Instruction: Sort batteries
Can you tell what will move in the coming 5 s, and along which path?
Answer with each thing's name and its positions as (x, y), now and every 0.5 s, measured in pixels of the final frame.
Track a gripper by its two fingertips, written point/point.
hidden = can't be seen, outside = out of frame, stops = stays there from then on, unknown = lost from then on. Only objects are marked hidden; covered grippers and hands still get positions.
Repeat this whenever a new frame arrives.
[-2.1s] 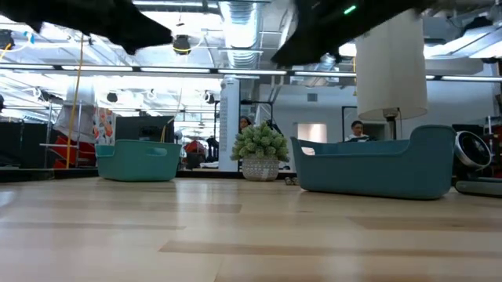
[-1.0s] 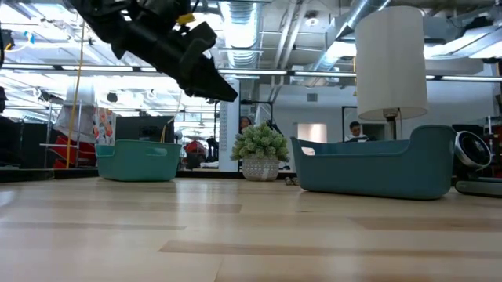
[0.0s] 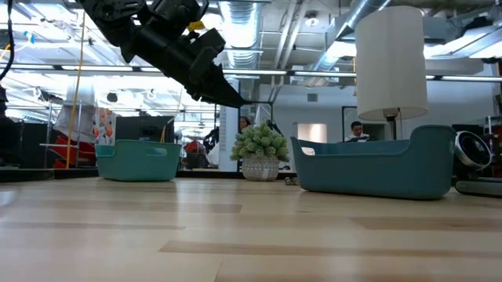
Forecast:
copper and black battery: hidden hidden hidden hidden hidden hidden hidden hidden (394, 59) (355, 87) (351, 112)
robot's left gripper: (240, 106)/(243, 104) (240, 107)/(242, 104) (240, 107)/(242, 105) (239, 107)/(242, 105) (239, 108)/(241, 106) (239, 108)/(241, 106) (239, 108)/(241, 106) (239, 108)/(241, 106) (242, 104)/(244, 101) (250, 102)/(253, 100) (270, 143)/(271, 142)
robot's right gripper: outside outside outside outside outside outside outside outside (426, 68)/(424, 67) (337, 85)/(337, 85) (353, 115)/(353, 115)

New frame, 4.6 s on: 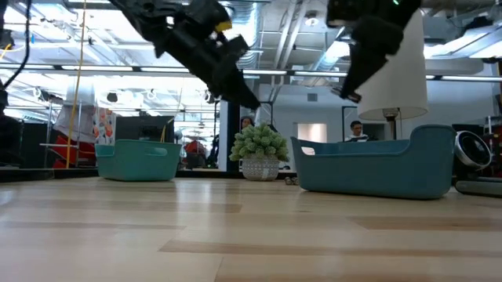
silver and black battery: (292, 181) (292, 181) (292, 181) (292, 181) (292, 181) (292, 181) (292, 181) (292, 181) (292, 181) (292, 181) (271, 181)
copper and black battery: (346, 94) (352, 116) hidden hidden hidden hidden hidden hidden hidden hidden hidden
robot's left gripper: (256, 108)/(258, 106) (272, 149)/(273, 148) (278, 159)/(277, 160) (275, 163)/(267, 169) (278, 158)/(268, 163) (281, 153)/(282, 154) (276, 152)/(276, 154) (278, 143)/(272, 148) (272, 164)/(262, 169) (286, 169)/(276, 174) (290, 177)/(280, 183)
robot's right gripper: (340, 95)/(340, 94) (355, 123)/(355, 123) (349, 127)/(349, 126) (344, 125)/(345, 124) (343, 124)/(344, 124) (333, 120)/(336, 121) (336, 118)/(338, 119) (336, 84)/(339, 88) (334, 78)/(338, 83) stops

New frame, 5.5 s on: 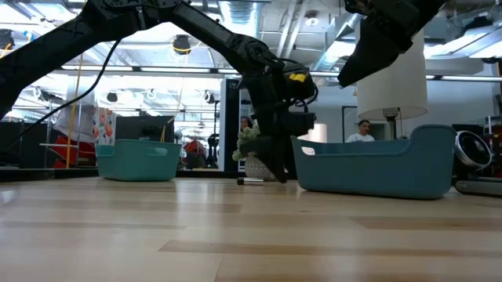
silver and black battery: (251, 181) (243, 184) (234, 186) (223, 190) (212, 193) (210, 193) (250, 153) (290, 119) (322, 113) hidden hidden
robot's left gripper: (291, 176)/(281, 181) (264, 166)/(255, 164) (258, 147)/(250, 145) (234, 152)/(223, 156) (229, 179)/(214, 188) (218, 202)/(205, 208) (213, 205)/(210, 207) (314, 110)/(314, 111) (325, 113)/(326, 113) (316, 113)/(321, 116) (267, 97)/(270, 96)
robot's right gripper: (337, 81)/(340, 85) (340, 82)/(343, 86) (347, 77)/(347, 82) (345, 74)/(344, 78) (344, 66)/(342, 73) (343, 67)/(342, 73) (342, 65)/(341, 72) (337, 66)/(337, 71) (331, 63)/(332, 68) (325, 70)/(328, 73) (305, 83)/(313, 84)

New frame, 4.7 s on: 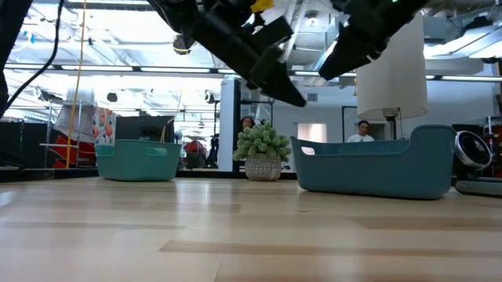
robot's left gripper: (301, 103)/(304, 104) (249, 96)/(251, 95) (235, 97)/(236, 98) (231, 104)/(233, 104) stops
robot's right gripper: (319, 75)/(325, 78) (289, 94)/(298, 95) (281, 135)/(290, 131) (299, 152)/(306, 147) (297, 161)/(305, 157) (302, 163)/(310, 160) (303, 165)/(312, 162) (304, 180)/(314, 179) (299, 175)/(307, 173) (295, 170)/(303, 168) (297, 174)/(306, 171)

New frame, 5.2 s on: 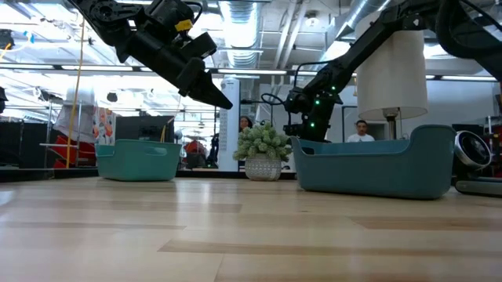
robot's right gripper: (298, 174)/(306, 172) (301, 177)/(309, 176) (298, 178)/(306, 176) (293, 175)/(300, 172) (298, 175)/(305, 172) (302, 179)/(309, 176) (300, 178)/(306, 174) (300, 171)/(305, 166) (310, 176)/(311, 170) (316, 183)/(315, 177) (318, 185)/(316, 179)

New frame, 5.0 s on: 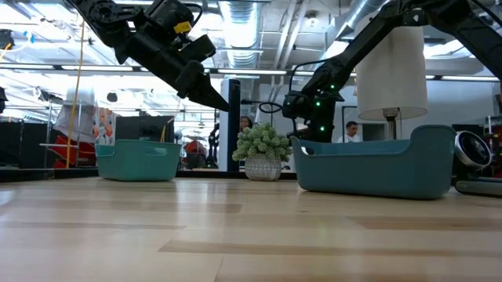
copper and black battery: hidden hidden hidden hidden hidden (291, 130) (268, 117) (236, 87) (191, 92) hidden hidden
robot's left gripper: (228, 109)/(229, 109) (228, 109)/(229, 109) (228, 109)/(229, 109) (228, 110)/(229, 110) (228, 110)/(229, 110) (227, 111)/(228, 110) (227, 106)/(228, 106) (202, 67)/(203, 65) (168, 33)/(168, 29) (159, 27)/(160, 23) (159, 29)/(159, 25)
robot's right gripper: (318, 185)/(316, 179) (318, 186)/(317, 183) (317, 185)/(317, 184) (316, 185)/(316, 185) (314, 171)/(315, 171) (298, 138)/(299, 138) (272, 122)/(272, 122) (234, 91)/(235, 91) (194, 92)/(196, 93) (149, 107)/(151, 108) (140, 103)/(150, 109)

